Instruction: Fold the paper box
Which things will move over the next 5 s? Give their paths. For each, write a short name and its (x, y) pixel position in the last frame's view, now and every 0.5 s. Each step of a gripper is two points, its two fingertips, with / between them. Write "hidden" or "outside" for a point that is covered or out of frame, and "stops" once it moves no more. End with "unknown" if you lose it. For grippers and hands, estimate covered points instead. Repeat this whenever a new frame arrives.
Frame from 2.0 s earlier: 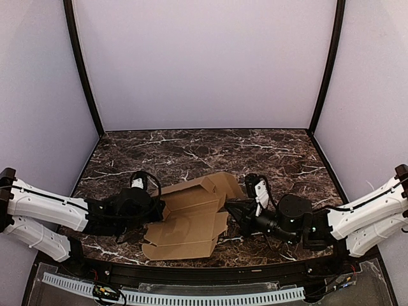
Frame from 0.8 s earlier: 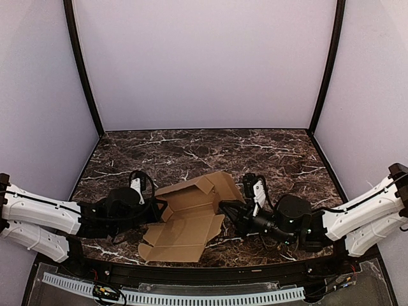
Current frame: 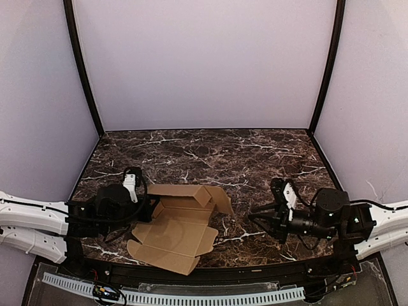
brown cardboard box: (178, 224) (177, 231) (176, 234) (173, 232) (172, 230) (174, 224) (176, 222) (177, 221) (178, 221) (182, 223) (186, 225)
robot's left gripper: (158, 199)/(158, 199) (161, 202)/(161, 202) (165, 204)/(165, 204) (166, 204)/(166, 204) (159, 202)/(159, 202) (155, 201)/(155, 201) (155, 202)/(155, 202) (155, 204)/(155, 204) (151, 204)/(151, 204) (152, 207)/(152, 207) (153, 209)/(157, 208)
robot's right gripper: (249, 216)/(252, 211) (240, 227)/(243, 215) (228, 236)/(230, 222) (215, 234)/(217, 221) (203, 226)/(209, 213) (196, 213)/(207, 200) (191, 198)/(205, 189) (192, 193)/(203, 187) (195, 195)/(204, 190) (201, 194)/(203, 193) (203, 192)/(203, 192)

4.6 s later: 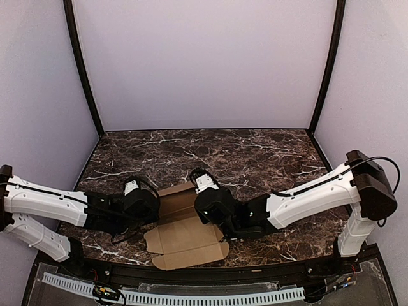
brown cardboard box: (184, 223) (187, 226) (192, 227) (197, 237) (189, 239) (189, 242) (191, 246) (193, 247) (196, 249) (197, 248) (200, 246)
robot's left gripper: (153, 208)/(153, 208) (153, 210)/(160, 208) (151, 207)/(161, 205) (145, 193)/(156, 195) (170, 202)/(180, 206) (180, 205)/(186, 208) (185, 206)/(189, 208) (190, 210)/(193, 211) (194, 209)/(196, 210) (196, 209)/(199, 210) (200, 208)/(203, 209)
robot's right gripper: (203, 192)/(204, 192) (204, 193)/(204, 192) (208, 194)/(208, 194) (199, 199)/(199, 199) (185, 203)/(185, 202) (184, 208)/(185, 207) (186, 215)/(189, 209) (189, 217)/(192, 210) (196, 221)/(199, 214) (199, 217)/(201, 214) (199, 214)/(199, 213)

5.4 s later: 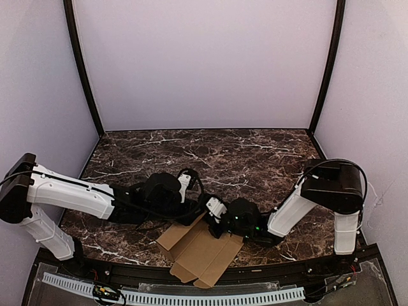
brown cardboard box: (199, 247) (197, 249) (195, 250) (194, 250) (193, 249) (192, 249) (190, 249) stops
robot's left gripper: (198, 207)/(203, 209) (194, 207)/(199, 209) (193, 208)/(198, 209) (193, 208)/(198, 209) (193, 207)/(198, 209) (194, 208)/(198, 209) (197, 206)/(201, 207) (193, 206)/(197, 207) (179, 202)/(186, 204) (171, 210)/(183, 216) (164, 217)/(178, 226)
robot's right gripper: (198, 214)/(198, 214) (196, 216)/(197, 216) (193, 219)/(196, 215) (194, 215)/(196, 213) (192, 212)/(192, 212) (190, 214)/(193, 211) (193, 222)/(199, 215) (193, 218)/(202, 207) (205, 230)/(215, 214) (227, 246)/(238, 235) (231, 263)/(245, 258)

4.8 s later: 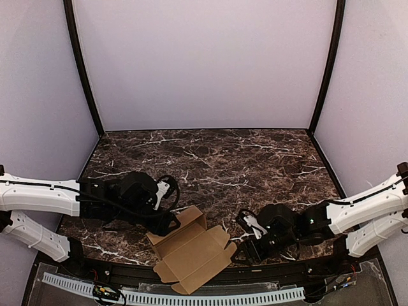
brown cardboard box: (189, 247) (188, 247) (187, 246) (188, 245) (188, 240) (198, 226) (203, 209) (198, 194) (196, 186) (200, 188) (207, 191)
robot's left gripper: (165, 217)/(179, 225) (164, 219)/(177, 227) (165, 222)/(177, 228) (166, 223)/(177, 228) (165, 223)/(176, 227) (177, 223)/(187, 225) (182, 220)/(190, 222) (182, 218)/(189, 218) (194, 216)/(200, 216) (184, 222)/(188, 220) (160, 213)/(169, 213)
robot's right gripper: (232, 260)/(245, 254) (221, 262)/(233, 260) (226, 250)/(235, 250) (229, 245)/(231, 245) (226, 222)/(226, 222) (221, 193)/(221, 193) (209, 172)/(209, 172) (191, 168)/(191, 168) (192, 161)/(192, 161) (197, 181)/(197, 181) (190, 191)/(191, 178)

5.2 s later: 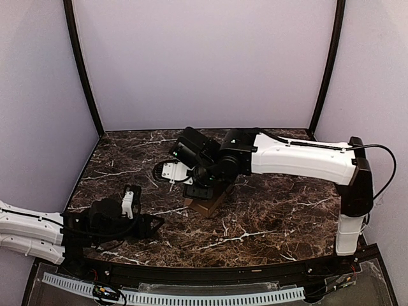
brown cardboard box: (210, 193) (212, 190) (212, 190) (214, 190) (218, 192) (214, 205) (203, 214) (198, 219) (194, 223) (193, 222) (194, 218)
robot's left gripper: (153, 219)/(164, 220) (165, 214)/(181, 220) (178, 205)/(194, 216) (185, 201)/(194, 207) (188, 202)/(188, 202) (181, 206)/(181, 206) (162, 210)/(162, 210) (156, 213)/(156, 213) (155, 212)/(155, 212) (155, 213)/(155, 213) (160, 216)/(160, 216)
robot's right gripper: (190, 193)/(193, 173) (234, 170)/(247, 146) (248, 179)/(265, 161) (246, 182)/(264, 165) (247, 183)/(265, 167) (253, 194)/(268, 175) (252, 206)/(261, 185) (244, 220)/(246, 202) (240, 233)/(241, 216) (232, 223)/(233, 215) (228, 214)/(228, 214)

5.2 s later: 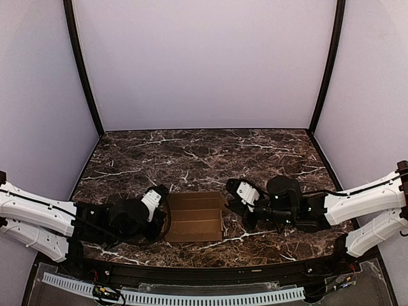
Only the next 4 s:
brown cardboard box: (194, 217) (199, 212) (198, 212) (198, 216) (198, 217) (200, 220) (203, 225) (204, 226) (204, 231)
robot's left gripper: (166, 215)/(166, 215) (171, 217)/(171, 217) (172, 218)/(172, 218) (172, 218)/(172, 218) (173, 219)/(173, 219) (173, 224)/(173, 224) (175, 228)/(175, 228) stops
robot's right gripper: (225, 205)/(225, 205) (222, 196)/(222, 196) (220, 197)/(220, 197) (224, 206)/(224, 206) (220, 205)/(220, 205) (225, 219)/(227, 218) (225, 226)/(237, 221) (222, 234)/(233, 222) (236, 227)/(247, 213)

